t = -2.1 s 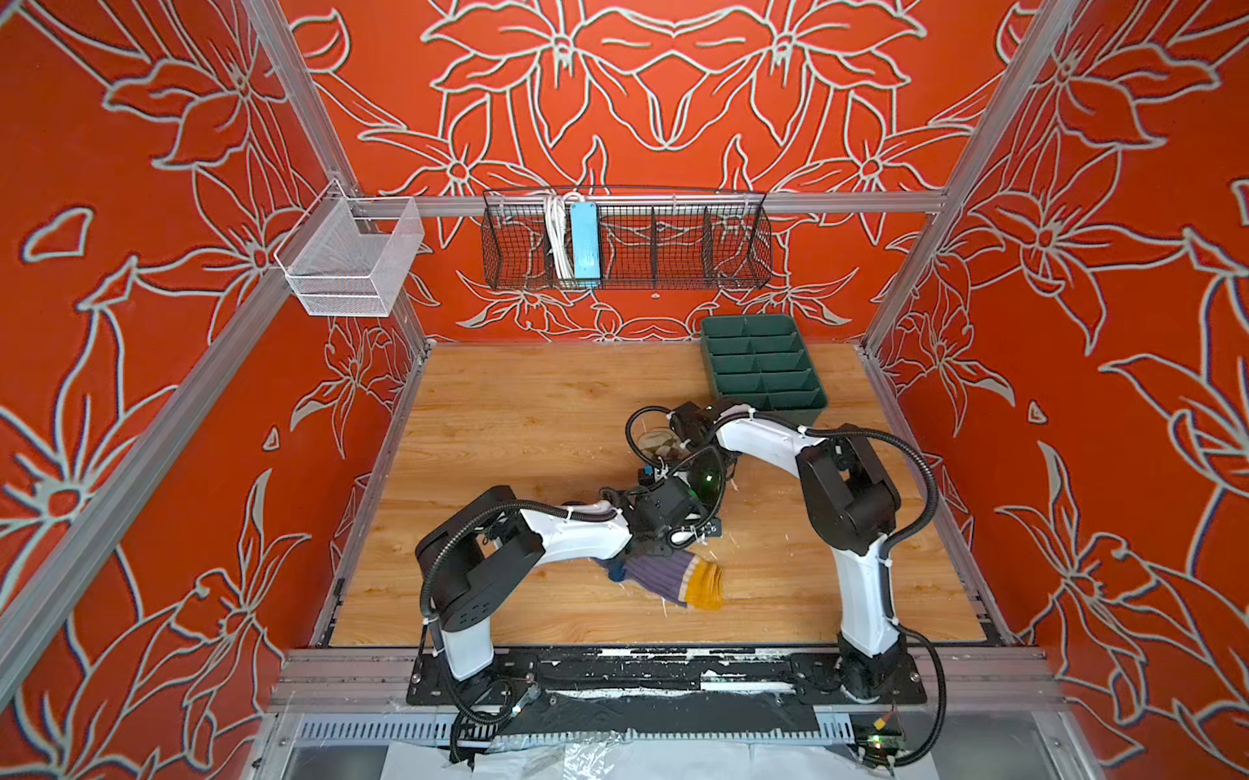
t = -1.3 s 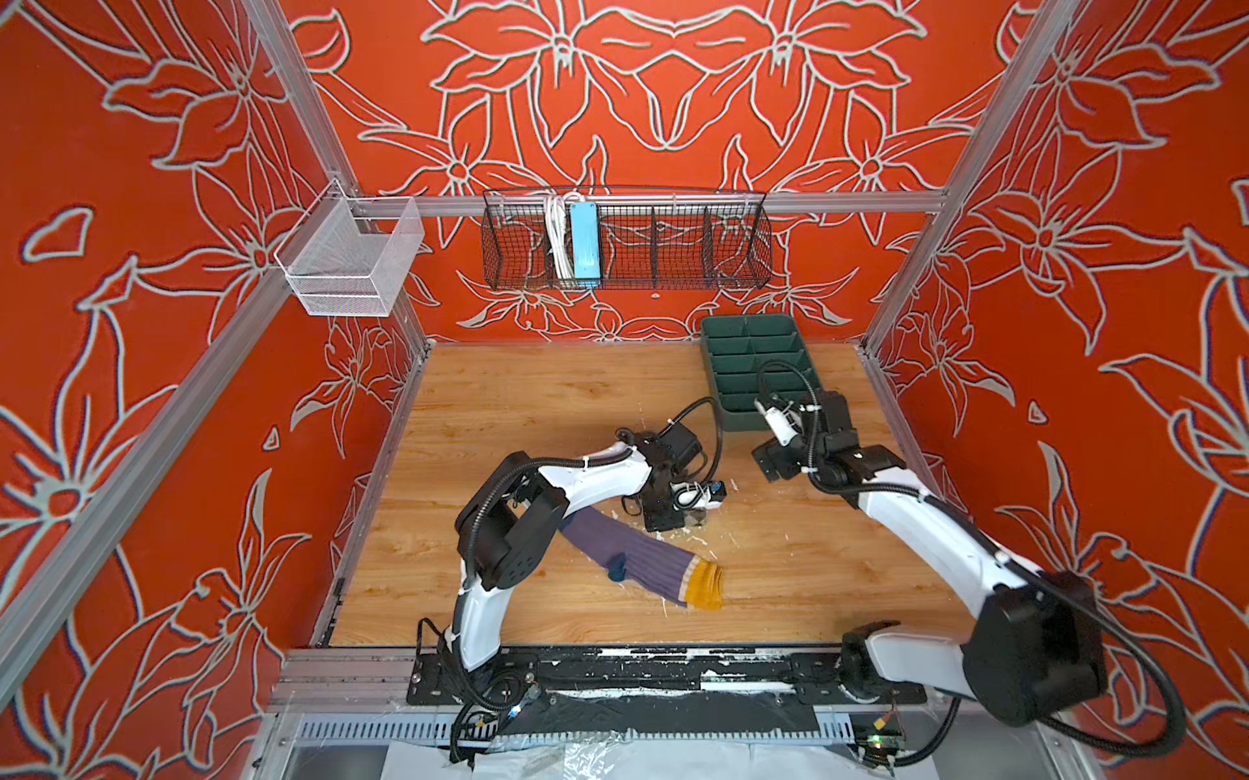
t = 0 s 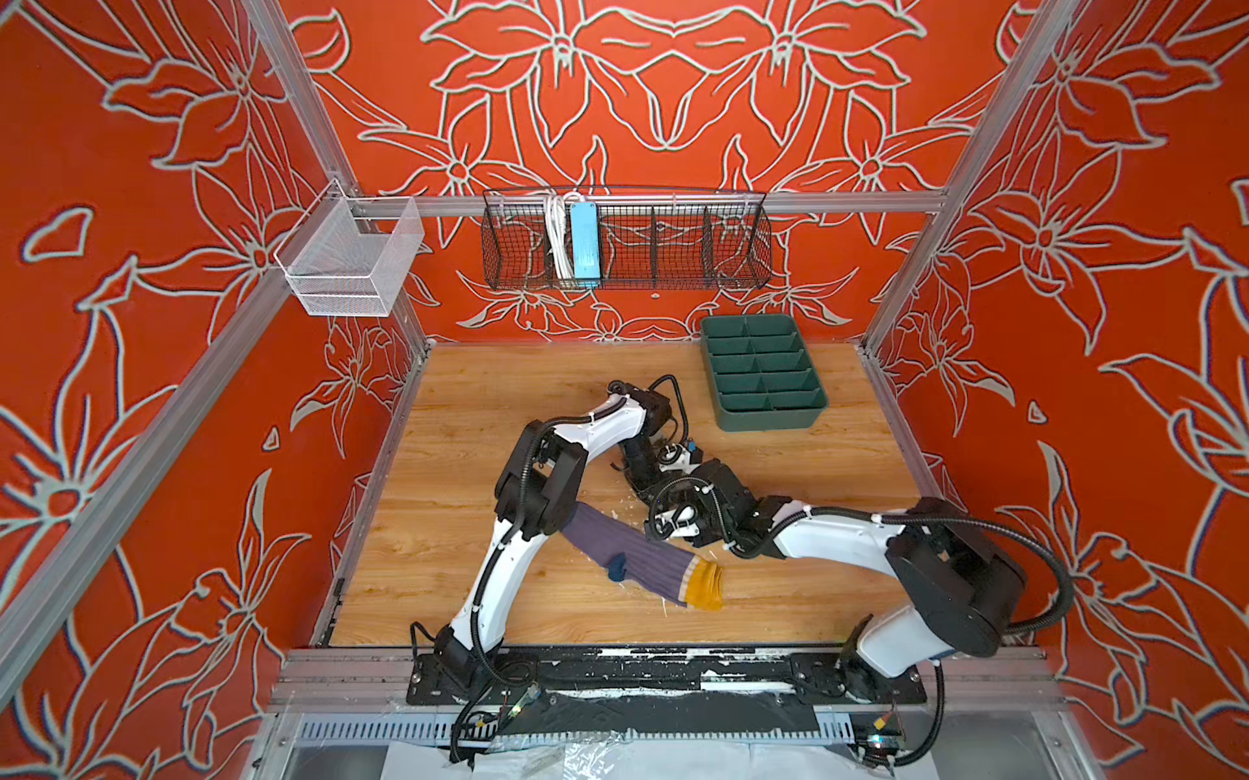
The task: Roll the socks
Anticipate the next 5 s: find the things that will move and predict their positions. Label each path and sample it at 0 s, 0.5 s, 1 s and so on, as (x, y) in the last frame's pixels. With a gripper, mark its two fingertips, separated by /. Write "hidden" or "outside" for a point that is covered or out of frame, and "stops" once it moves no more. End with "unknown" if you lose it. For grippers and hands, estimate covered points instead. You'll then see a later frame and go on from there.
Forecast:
left gripper: (660, 511)/(673, 505) (647, 484)/(662, 476) (629, 510)/(641, 498) (658, 538)/(668, 526) (689, 533)/(700, 525) (692, 526)/(704, 519) (688, 526)/(700, 518) (681, 530)/(695, 523) (679, 516)/(693, 507) (675, 511)/(689, 502) (670, 509)/(684, 501)
right gripper: (673, 525)/(683, 540) (682, 526)/(693, 540) (683, 523)/(696, 533) (681, 510)/(695, 518) (686, 501)/(699, 509) (694, 496)/(707, 504) (718, 479)/(733, 492) (767, 445)/(784, 468) (756, 503)/(774, 529) (712, 537)/(723, 555) (689, 525)/(699, 541)

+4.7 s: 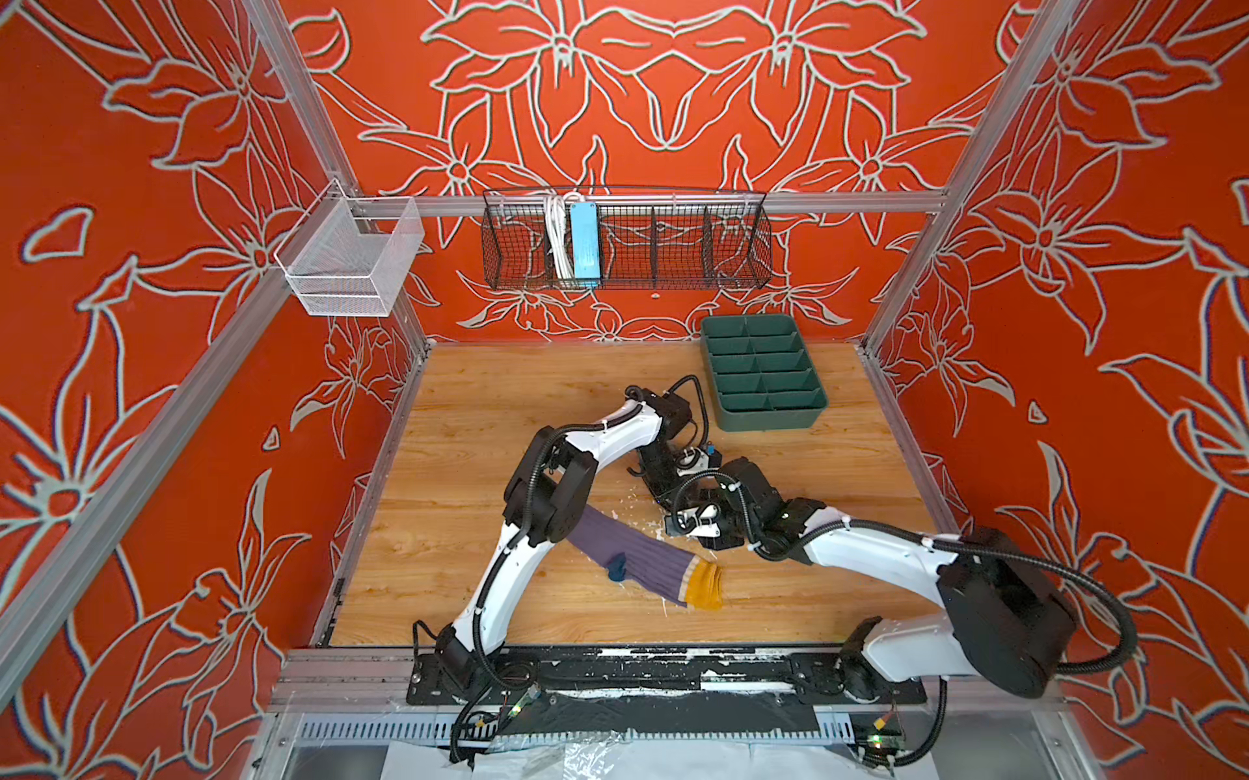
left gripper: (673, 509)/(687, 501) (666, 511)/(680, 503) (644, 514)/(659, 502) (609, 517)/(627, 499) (650, 560)/(662, 547) (684, 537)/(695, 528) (687, 531)/(698, 523) (680, 537)/(692, 528) (678, 530)/(691, 520) (675, 521)/(689, 512) (669, 517)/(683, 509)
right gripper: (695, 526)/(705, 542) (688, 525)/(698, 540) (689, 526)/(701, 539) (685, 524)/(697, 534) (686, 513)/(699, 521) (690, 506)/(703, 514) (694, 502)/(708, 510) (713, 496)/(729, 507) (746, 508)/(762, 526) (758, 522)/(775, 544) (710, 534)/(724, 550)

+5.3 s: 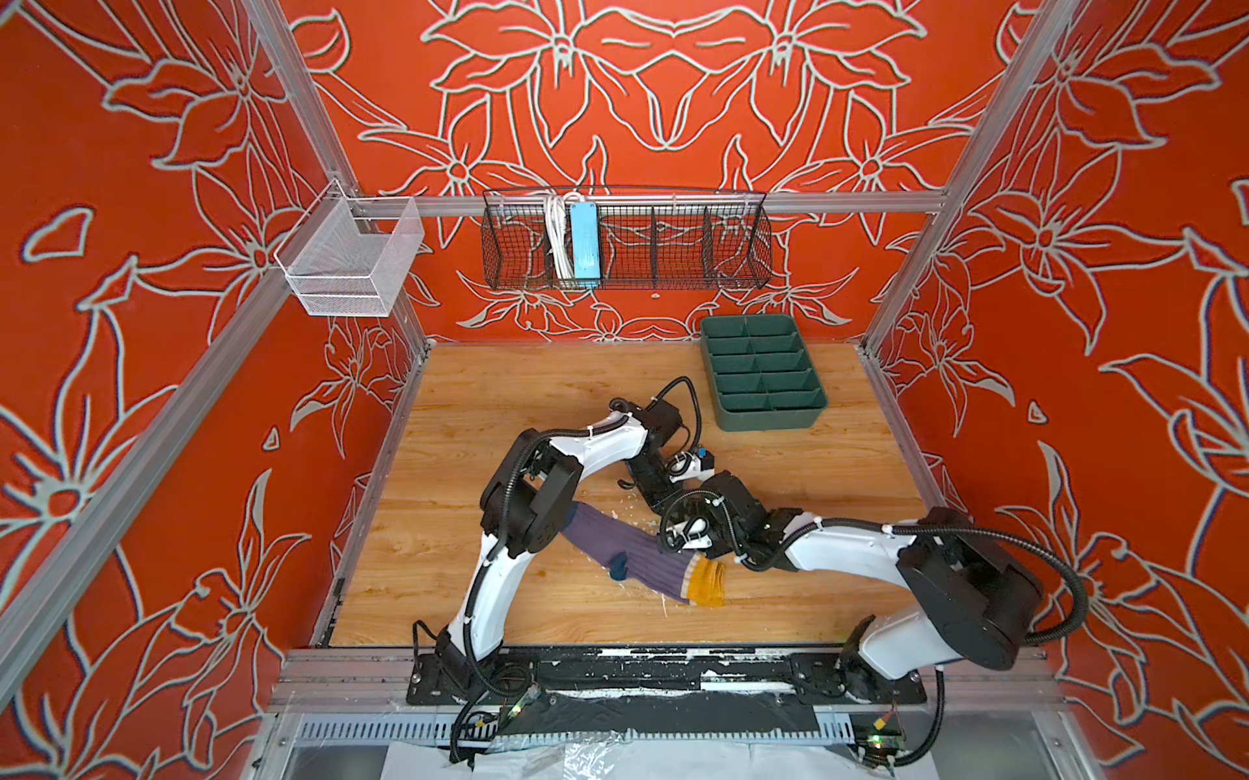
left gripper: (665, 515)/(679, 507) (652, 509)/(665, 501) (604, 490)/(623, 472) (633, 522)/(648, 507) (668, 546)/(679, 535) (680, 531)/(692, 522) (674, 527)/(688, 517) (671, 513)/(685, 505) (665, 511)/(679, 503) (658, 511)/(672, 503) (653, 516)/(668, 508)
right gripper: (685, 540)/(697, 554) (681, 530)/(693, 544) (683, 518)/(696, 527) (684, 506)/(698, 513) (685, 495)/(699, 501) (689, 488)/(703, 496) (740, 455)/(760, 478) (746, 499)/(769, 523) (695, 526)/(706, 542) stops

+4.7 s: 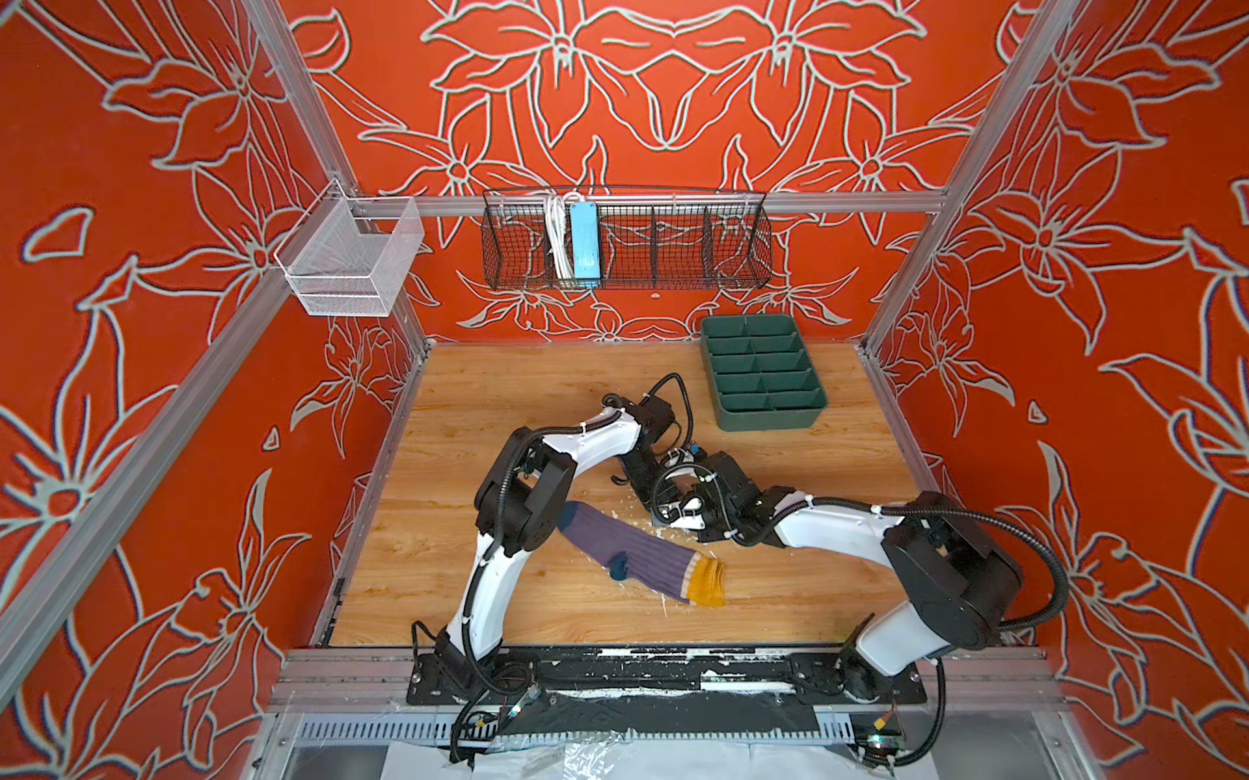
left gripper: (656, 511)/(669, 503) (652, 519)/(667, 511) (665, 499)/(681, 491) (673, 493)/(689, 485) (681, 481)/(697, 472) (689, 468)/(705, 456) (628, 402)/(654, 378) (613, 439)/(642, 417) (666, 575)/(680, 562) (684, 546)/(696, 536) (687, 529)/(699, 520)
right gripper: (689, 523)/(701, 536) (695, 525)/(706, 538) (697, 525)/(708, 538) (694, 528)/(705, 541) (690, 530)/(703, 542) (687, 532)/(701, 542) (685, 528)/(699, 536) (683, 523)/(697, 530) (685, 510)/(699, 516) (688, 505)/(701, 511) (708, 494)/(722, 503)

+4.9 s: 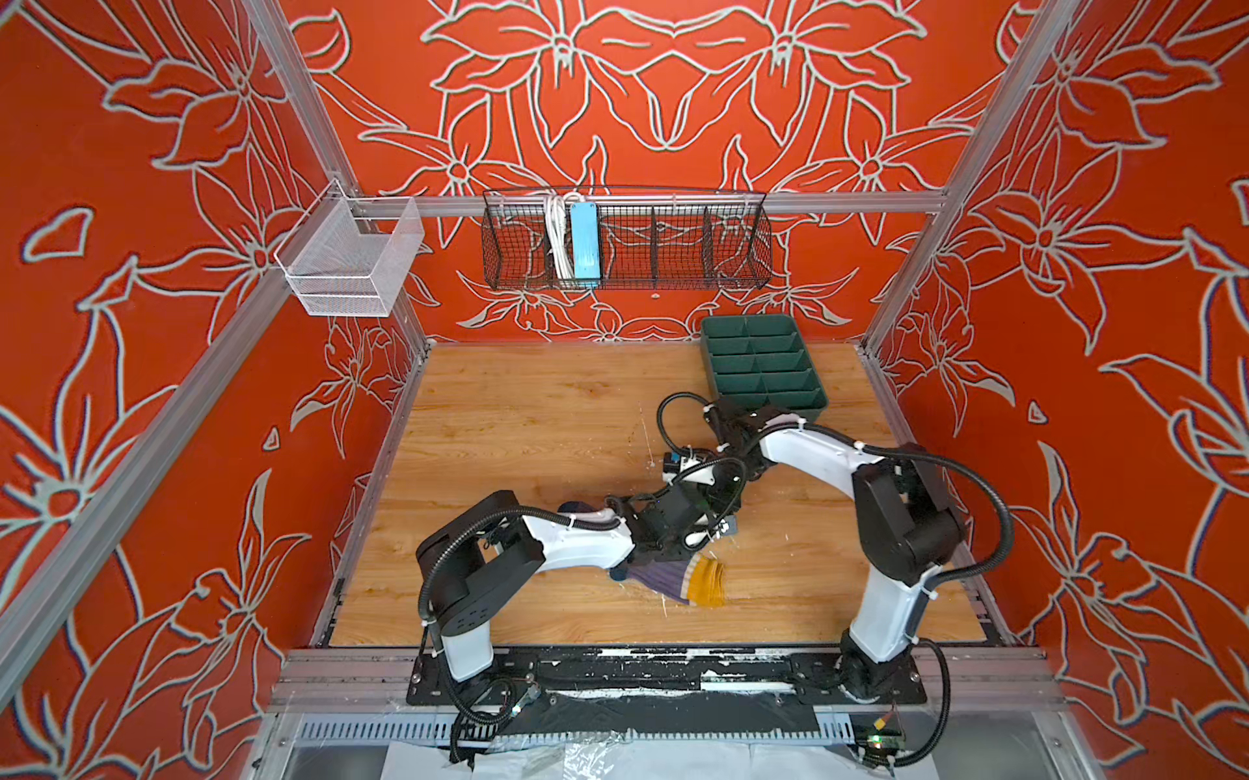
left gripper: (689, 530)/(701, 521) (678, 522)/(691, 512) (670, 514)/(684, 504) (662, 508)/(675, 500) (649, 502)/(664, 495) (599, 471)/(623, 444) (648, 538)/(663, 525) (670, 534)/(683, 523) (684, 534)/(696, 525) (698, 539)/(710, 530) (706, 543)/(717, 534)
right gripper: (705, 493)/(718, 501) (730, 496)/(750, 513) (723, 525)/(739, 543) (695, 524)/(707, 538) (691, 521)/(704, 531) (688, 517)/(702, 525) (693, 507)/(706, 513) (694, 500)/(708, 506) (705, 493)/(719, 500) (731, 496)/(745, 507) (747, 510)/(760, 525)

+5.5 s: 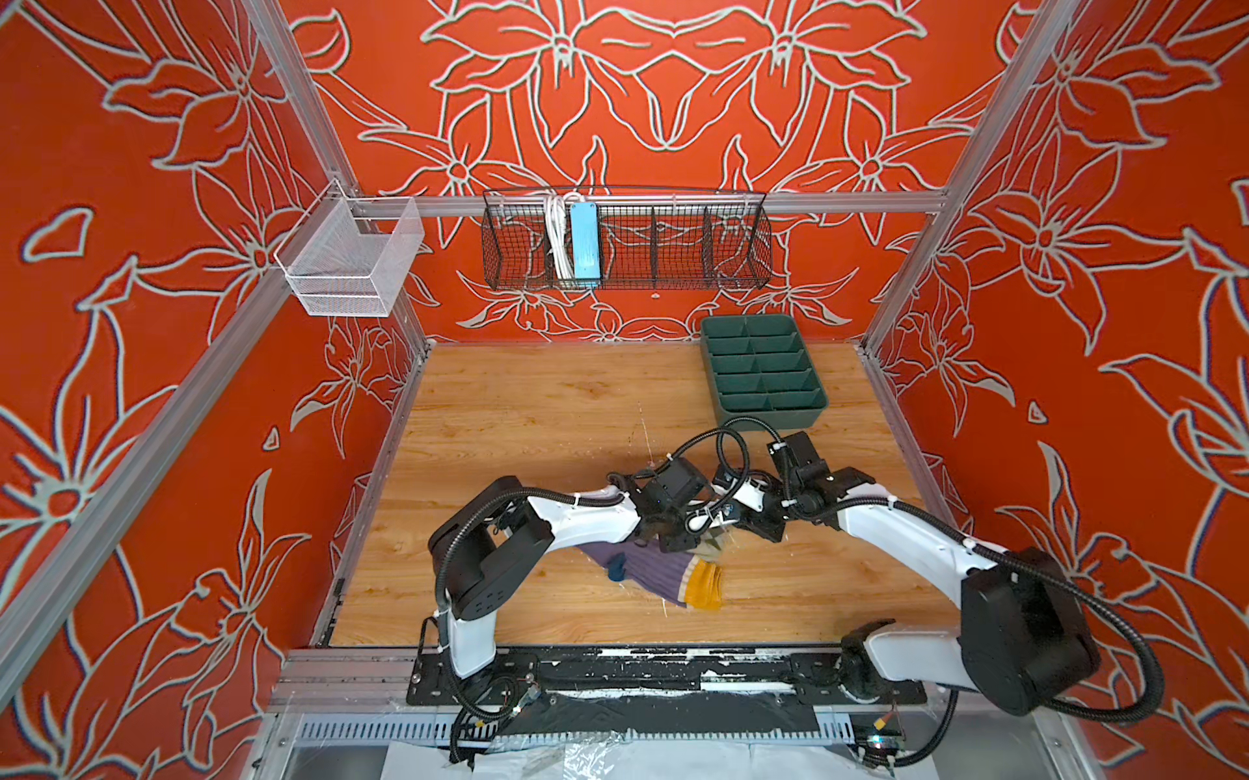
brown argyle sock: (706, 542) (705, 526) (701, 515) (701, 517) (701, 518) (701, 519) (700, 520) (699, 521) (708, 500) (752, 377) (723, 389)
left gripper: (689, 544)/(701, 534) (689, 532)/(703, 523) (691, 511)/(705, 501) (687, 507)/(700, 499) (683, 506)/(697, 498) (679, 505)/(693, 497) (673, 509)/(687, 501) (668, 513)/(681, 505) (639, 513)/(657, 498) (605, 513)/(625, 485) (585, 512)/(602, 478)
right gripper: (730, 519)/(744, 532) (771, 452)/(794, 484) (732, 542)/(755, 558) (714, 534)/(734, 547) (711, 529)/(728, 541) (708, 525)/(722, 536) (705, 525)/(718, 535) (701, 525)/(715, 534) (710, 504)/(721, 515) (747, 379)/(755, 391) (720, 388)/(728, 401)

